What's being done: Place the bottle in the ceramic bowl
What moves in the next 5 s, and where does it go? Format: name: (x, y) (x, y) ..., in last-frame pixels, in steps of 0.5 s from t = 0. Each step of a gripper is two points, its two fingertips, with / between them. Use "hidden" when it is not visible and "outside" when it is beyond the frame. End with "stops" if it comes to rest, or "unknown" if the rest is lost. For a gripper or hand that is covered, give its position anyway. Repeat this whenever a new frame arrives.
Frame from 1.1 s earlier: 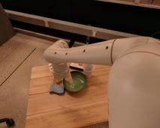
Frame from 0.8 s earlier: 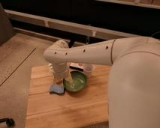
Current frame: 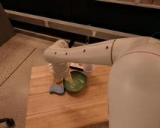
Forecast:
robot's right gripper: (55, 84)/(70, 82) (55, 84)/(70, 82) (55, 84)/(70, 82) (51, 70)/(66, 67) (48, 60)/(63, 56) (50, 61)/(64, 55) (46, 67)/(58, 62) (48, 72)/(59, 67) (46, 73)/(57, 69) (49, 76)/(59, 71) (51, 76)/(58, 73)

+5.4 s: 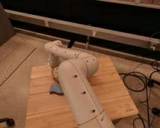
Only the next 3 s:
clear plastic bottle: (56, 73) (54, 64) (57, 60) (67, 68) (70, 71) (73, 74) (75, 76)
robot's right gripper: (53, 73)/(55, 72) (53, 66)/(54, 65) (55, 61)/(56, 60) (64, 66)/(65, 66) (72, 72)/(73, 72) (73, 75)/(75, 75) (69, 76)/(78, 74)

